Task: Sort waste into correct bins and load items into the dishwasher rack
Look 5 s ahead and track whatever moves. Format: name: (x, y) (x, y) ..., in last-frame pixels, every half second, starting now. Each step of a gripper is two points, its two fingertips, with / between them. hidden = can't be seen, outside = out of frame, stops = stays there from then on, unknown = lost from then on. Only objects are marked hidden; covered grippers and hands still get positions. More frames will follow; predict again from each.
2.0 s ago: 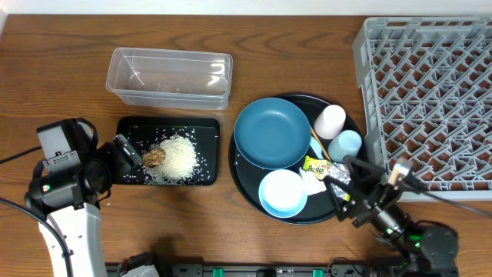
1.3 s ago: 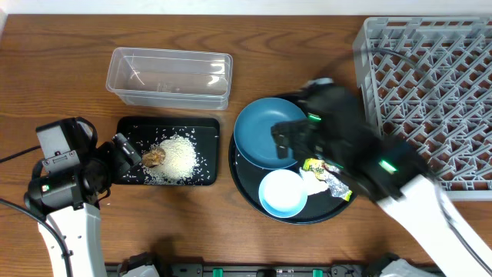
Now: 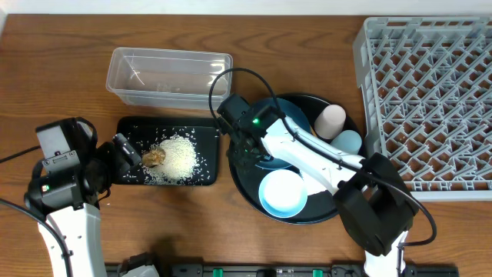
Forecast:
dark blue plate: (272, 133) (272, 133) (273, 133) (271, 133) (269, 132) (266, 126) (319, 77) (399, 56) (434, 58) (423, 46) (401, 40)
right gripper: (243, 162)/(234, 154) (243, 161)/(237, 155) (243, 161)/(237, 155) (241, 159)/(235, 153) (240, 158)/(234, 152) (236, 148)/(230, 142) (294, 83)/(291, 74) (377, 53)/(377, 46) (412, 49)/(412, 42) (401, 44)/(401, 38) (387, 35)/(387, 31)

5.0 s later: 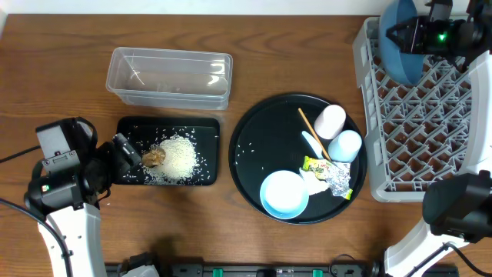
dark blue plate: (401, 40) (403, 46) (399, 49) (396, 51) (411, 57) (408, 50) (406, 50) (405, 53) (405, 50) (406, 44) (409, 47)
right gripper: (387, 35)/(387, 31) (391, 39)/(392, 34) (391, 39)/(392, 34) (388, 40)/(389, 35) (396, 44)/(396, 40) (405, 33)/(406, 28) (406, 30)/(406, 25) (404, 29)/(405, 25) (408, 25)/(409, 21) (415, 19)/(416, 14) (418, 21)/(420, 16)

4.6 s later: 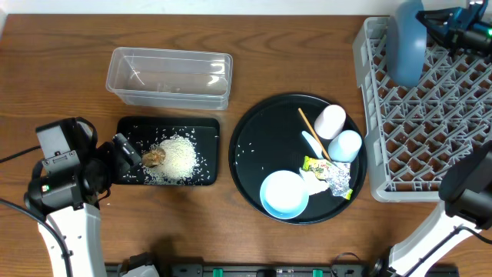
dark blue plate: (406, 42) (409, 48) (412, 55) (387, 64) (333, 56) (294, 47) (292, 54) (294, 54) (294, 55) (295, 55) (302, 58)
right gripper: (416, 18)/(417, 13) (418, 22)/(420, 17) (425, 31)/(426, 19) (456, 39)/(447, 15) (428, 36)/(423, 17) (333, 47)/(332, 26) (284, 63)/(278, 43) (266, 80)/(258, 61) (267, 85)/(258, 68) (269, 88)/(261, 72) (271, 88)/(264, 74)

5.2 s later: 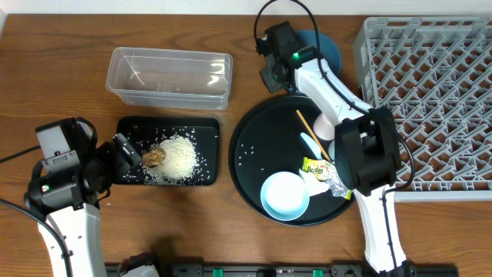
dark blue plate: (307, 61) (293, 56) (286, 52) (295, 51) (303, 49) (349, 31) (398, 14) (431, 30) (429, 48) (439, 60) (455, 71)
right gripper: (272, 87)/(265, 75) (336, 47)/(331, 32) (355, 31)/(351, 13) (274, 70)/(267, 53) (277, 77)/(269, 64) (320, 44)/(316, 33) (366, 13)/(366, 5) (416, 18)/(417, 12) (435, 32)/(436, 27) (451, 47)/(453, 42) (469, 61)/(470, 55)

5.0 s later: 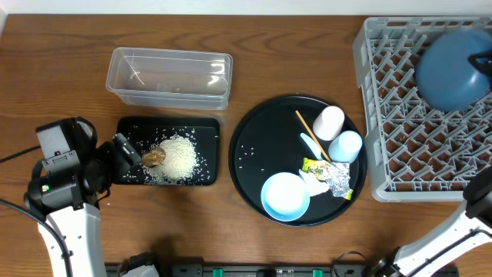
dark blue plate: (455, 69) (455, 91) stops
small light blue bowl: (285, 196) (285, 196) (285, 196) (285, 196) (285, 196) (285, 196) (285, 190) (302, 172) (387, 117) (398, 107) (413, 113)
right gripper: (469, 61)/(470, 55) outside (303, 115)/(294, 92) (255, 164)/(248, 146) (252, 192)/(247, 178) (262, 200)/(257, 191) (262, 193)/(258, 187) (279, 175)/(277, 169) (369, 113)/(370, 108) (388, 100)/(389, 96) (405, 103)/(406, 98)

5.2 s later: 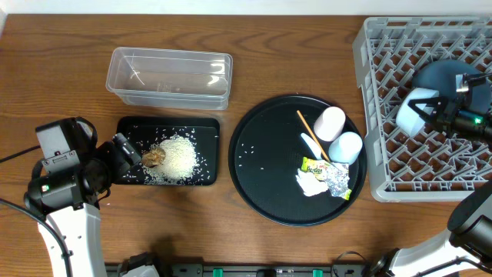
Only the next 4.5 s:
small light blue bowl: (417, 112) (419, 110) (420, 109) (420, 109) (419, 110) (420, 115) (424, 126) (427, 135) stops
right gripper: (408, 105)/(410, 100) (411, 103)/(412, 98) (412, 103)/(414, 98) (411, 106)/(413, 101) (409, 110)/(411, 104) (407, 121)/(407, 112) (403, 141)/(400, 125) (398, 159)/(392, 136) (368, 151)/(364, 127) (339, 142)/(336, 118)

